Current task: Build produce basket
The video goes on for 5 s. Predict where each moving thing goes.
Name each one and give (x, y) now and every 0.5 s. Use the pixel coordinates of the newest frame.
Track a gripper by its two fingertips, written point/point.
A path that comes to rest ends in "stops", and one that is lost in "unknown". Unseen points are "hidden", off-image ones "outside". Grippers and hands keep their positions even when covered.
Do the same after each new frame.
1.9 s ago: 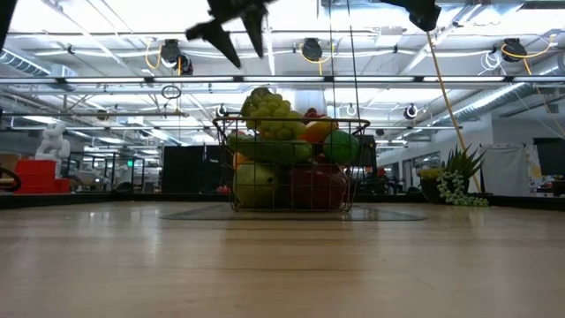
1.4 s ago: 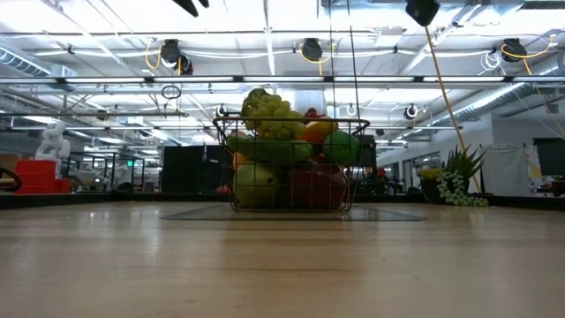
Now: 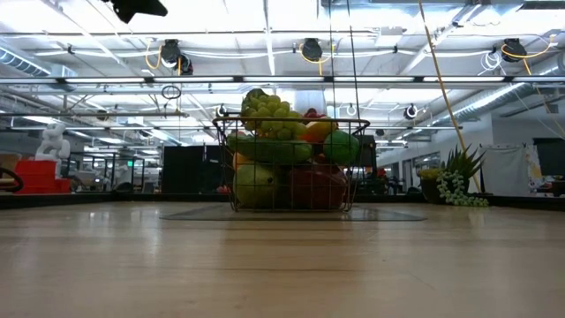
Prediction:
robot's left gripper: (170, 13)/(170, 12) (167, 36)/(166, 35) (171, 75)/(171, 75) (170, 94)/(170, 94) (170, 95)/(170, 95) (170, 95)/(171, 94) (172, 93)/(172, 93) (171, 93)/(172, 93) (171, 94)/(171, 94) (172, 95)/(172, 94) (177, 84)/(177, 84)
robot's right gripper: outside (370, 5)/(370, 5) (399, 37)/(398, 37) (417, 53)/(417, 53) (434, 48)/(434, 48) (430, 58)/(430, 58) (434, 64)/(434, 64) (441, 69)/(441, 69) (447, 82)/(447, 82) (447, 84)/(447, 84) (439, 96)/(439, 96)

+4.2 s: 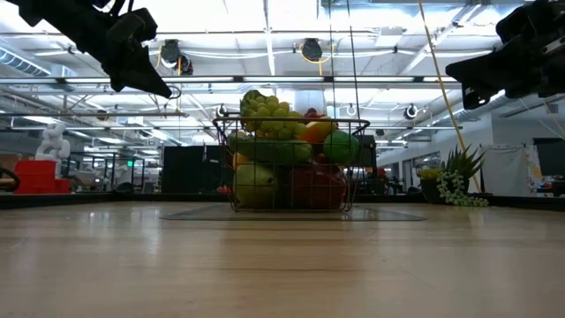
robot's left gripper: (172, 95)/(172, 95) (172, 93)/(172, 93) (175, 60)/(175, 60) (141, 55)/(141, 55) (143, 82)/(143, 82) (137, 86)/(137, 86) (125, 75)/(125, 75) (122, 67)/(122, 67) (119, 63)/(119, 63) stops
robot's right gripper: (447, 83)/(447, 83) (446, 85)/(446, 85) (436, 90)/(436, 90) (434, 73)/(434, 73) stops

